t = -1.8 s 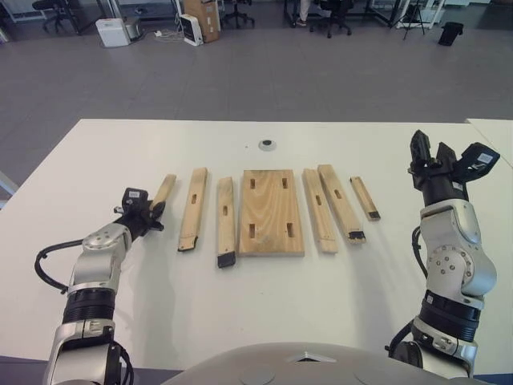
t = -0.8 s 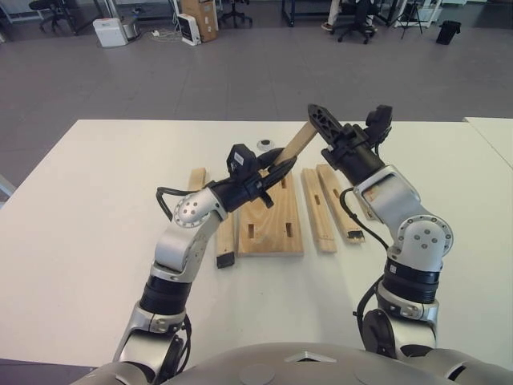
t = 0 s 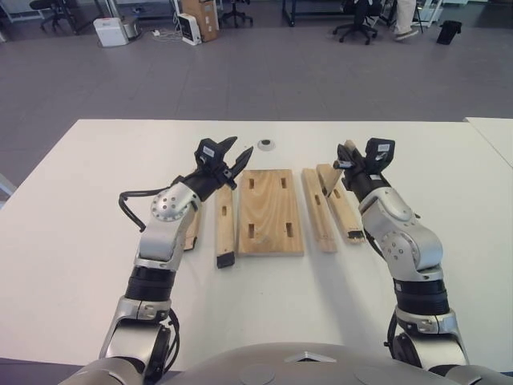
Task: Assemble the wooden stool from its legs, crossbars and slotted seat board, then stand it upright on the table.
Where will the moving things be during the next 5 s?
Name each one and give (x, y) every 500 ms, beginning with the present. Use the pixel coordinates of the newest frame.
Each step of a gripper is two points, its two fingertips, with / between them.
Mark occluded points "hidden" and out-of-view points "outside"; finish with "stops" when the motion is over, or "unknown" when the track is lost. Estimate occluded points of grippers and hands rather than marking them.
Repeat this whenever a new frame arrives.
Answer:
short wooden crossbar: (337, 168) (335, 170) (332, 172) (329, 177) (325, 184) (324, 186) (326, 186) (327, 185) (327, 185) (327, 185) (333, 166)
plain slotted wooden leg: (318, 210) (320, 208) (322, 205) (321, 207) (321, 212) (321, 214) (321, 214) (321, 213) (321, 213) (321, 213) (320, 191)
left gripper: (237, 136)/(253, 146) (238, 139)/(254, 148) (239, 141)/(255, 150) (240, 144)/(255, 153) (238, 149)/(253, 157) (237, 153)/(252, 161) (238, 157)/(253, 166) (239, 161)/(254, 170) (242, 167)/(257, 175) (244, 166)/(259, 174) (242, 142)/(258, 149)
right gripper: (338, 144)/(350, 147) (336, 147)/(348, 149) (333, 150)/(345, 152) (330, 156)/(342, 158) (323, 164)/(335, 167) (318, 175)/(333, 177) (317, 188)/(334, 186) (316, 201)/(336, 196) (319, 206)/(346, 203) (313, 225)/(337, 222) (320, 212)/(340, 209)

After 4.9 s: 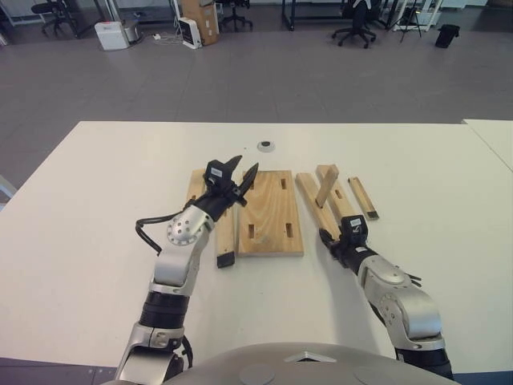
short wooden crossbar: (326, 186) (360, 84) (353, 76) (359, 103) (356, 146) (337, 201) (335, 212) (335, 212) (333, 215) (337, 219) (350, 184)
plain slotted wooden leg: (321, 212) (315, 110) (295, 101) (304, 115) (318, 152) (319, 204) (320, 207) (319, 207) (316, 207) (313, 208) (312, 208)
slotted wooden leg with frayed black tape: (340, 203) (342, 202) (342, 202) (342, 202) (342, 202) (343, 202) (345, 202) (349, 201) (353, 199) (356, 199) (357, 197)
left gripper: (242, 156)/(258, 163) (242, 88)/(256, 93) (249, 62)/(260, 59) (246, 75)/(254, 71) (230, 98)/(236, 94) (216, 116)/(221, 113) (220, 128)/(225, 125) (221, 133)/(226, 131) (221, 134)/(227, 132) (224, 136)/(229, 133) (225, 133)/(242, 135)
right gripper: (320, 229)/(339, 225) (319, 144)/(342, 144) (309, 142)/(330, 138) (315, 154)/(334, 150) (322, 180)/(340, 177) (317, 219)/(337, 218) (320, 212)/(344, 211) (326, 217)/(343, 220) (328, 223)/(349, 220) (326, 230)/(350, 224) (346, 195)/(362, 190)

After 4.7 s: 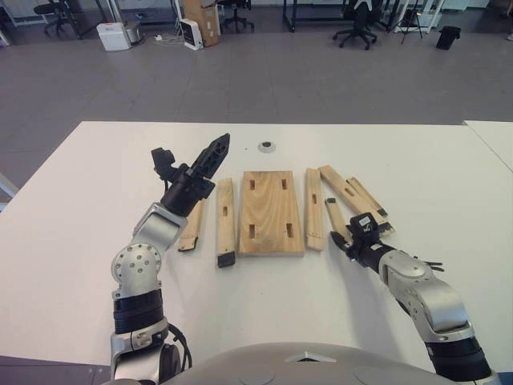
short wooden crossbar: (337, 219) (358, 160) (321, 130) (282, 137) (287, 141) (282, 130) (283, 115) (301, 92) (305, 98) (307, 101) (313, 136)
left gripper: (224, 136)/(229, 133) (226, 131)/(250, 136) (268, 100)/(285, 139) (267, 133)/(278, 167) (272, 136)/(281, 151) (264, 131)/(276, 143) (262, 123)/(276, 132) (279, 111)/(295, 115) (285, 116)/(299, 119) (280, 113)/(291, 110) (256, 123)/(264, 120)
right gripper: (330, 232)/(347, 225) (356, 171)/(372, 167) (329, 140)/(333, 124) (301, 140)/(295, 124) (304, 145)/(298, 129) (322, 98)/(327, 82) (337, 58)/(345, 52) (333, 54)/(323, 80) (315, 68)/(320, 85) (315, 70)/(321, 85) (316, 113)/(325, 121)

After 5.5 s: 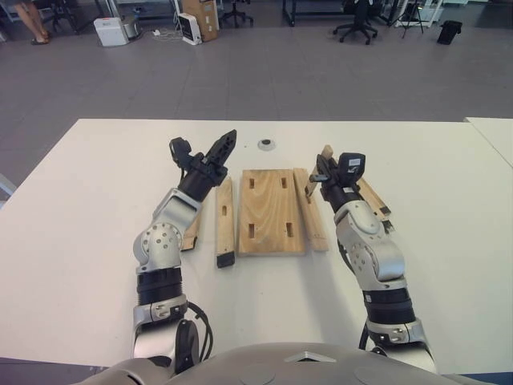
short wooden crossbar: (318, 171) (319, 174) (321, 176) (318, 178) (321, 180) (322, 184) (324, 188) stops
plain slotted wooden leg: (310, 209) (309, 209) (309, 209) (309, 209) (310, 210) (315, 212) (320, 214) stops
left gripper: (231, 133)/(236, 130) (233, 137)/(239, 134) (236, 141)/(241, 138) (238, 143)/(243, 140) (240, 145)/(244, 142) (242, 148)/(246, 145) (243, 151)/(248, 148) (245, 154)/(250, 151) (246, 155)/(252, 152) (247, 158)/(253, 155) (246, 160)/(251, 157)
right gripper: (317, 155)/(329, 156) (319, 157)/(331, 159) (321, 159)/(333, 161) (318, 160)/(330, 163) (321, 164)/(333, 165) (323, 168)/(334, 170) (324, 172)/(336, 174) (324, 175)/(337, 177) (322, 183)/(336, 184) (317, 217)/(341, 211) (322, 228)/(344, 221)

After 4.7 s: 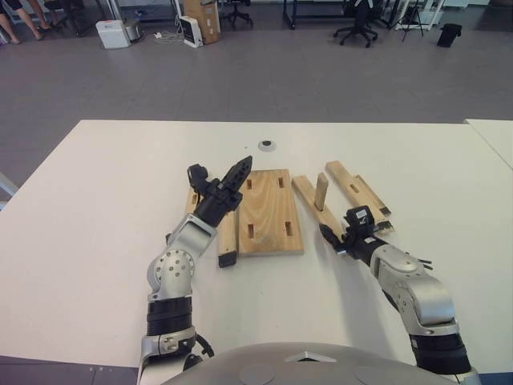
short wooden crossbar: (321, 192) (328, 192) (375, 98) (363, 85) (350, 72) (345, 78) (332, 90) (284, 99) (277, 159) (272, 187) (271, 197)
plain slotted wooden leg: (322, 216) (323, 216) (341, 126) (316, 110) (290, 93) (283, 99) (275, 107) (234, 105) (230, 159) (228, 185) (229, 194)
left gripper: (247, 159)/(252, 156) (246, 160)/(251, 157) (221, 135)/(227, 132) (245, 105)/(256, 104) (269, 76)/(284, 75) (270, 68)/(284, 68) (263, 76)/(277, 76) (228, 86)/(241, 86) (233, 136)/(240, 150) (234, 162)/(239, 180) (234, 175)/(239, 193)
right gripper: (320, 224)/(345, 217) (323, 230)/(342, 225) (337, 151)/(361, 148) (320, 144)/(341, 141) (302, 138)/(321, 134) (300, 145)/(318, 141) (310, 152)/(327, 148) (348, 133)/(360, 135) (356, 136)/(367, 139) stops

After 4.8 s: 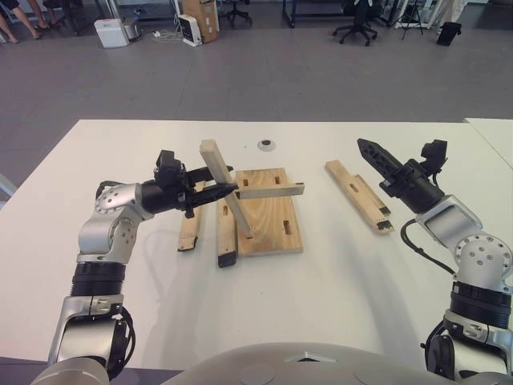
short wooden crossbar: (270, 191) (273, 205) (276, 206) (292, 221) stops
plain slotted wooden leg: (228, 189) (231, 201) (233, 201) (249, 221) stops
slotted wooden seat board: (267, 212) (267, 213) (269, 214) (277, 225) stops
slotted wooden leg with black tip: (227, 221) (227, 221) (228, 221) (227, 221) (224, 221) (220, 221) (220, 221) (219, 220) (216, 217) (226, 144) (282, 85)
left gripper: (232, 168)/(238, 186) (237, 185)/(241, 205) (242, 186)/(244, 205) (235, 209)/(247, 233) (216, 224)/(238, 237) (196, 238)/(229, 242) (203, 229)/(228, 232) (208, 224)/(227, 225) (204, 234)/(228, 236) (207, 164)/(230, 168) (239, 115)/(261, 125)
right gripper: (358, 139)/(369, 142) (354, 140)/(366, 144) (353, 141)/(364, 144) (350, 142)/(362, 145) (349, 146)/(361, 150) (349, 151)/(360, 154) (354, 146)/(365, 150) (359, 143)/(369, 147) (359, 146)/(368, 150) (378, 120)/(388, 124) (402, 43)/(382, 64)

